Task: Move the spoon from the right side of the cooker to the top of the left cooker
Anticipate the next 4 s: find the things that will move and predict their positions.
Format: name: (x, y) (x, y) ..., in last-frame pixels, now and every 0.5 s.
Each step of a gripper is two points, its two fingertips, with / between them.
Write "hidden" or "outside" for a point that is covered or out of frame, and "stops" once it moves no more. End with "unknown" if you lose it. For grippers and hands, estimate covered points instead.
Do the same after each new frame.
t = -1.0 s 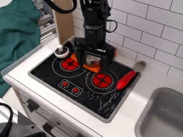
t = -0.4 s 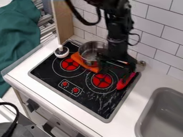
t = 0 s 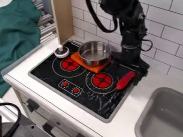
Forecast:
spoon with red handle: (131, 75) (131, 75) (131, 75) (117, 74) (93, 71) (70, 68) (55, 68) (55, 75) (55, 77)
black robot gripper: (115, 76)/(135, 85) (115, 77)/(135, 86) (116, 79)/(131, 87) (103, 79)/(114, 84) (78, 77)/(89, 82) (54, 76)/(64, 79) (39, 76)/(48, 80) (39, 83)/(50, 88) (39, 81)/(57, 89)

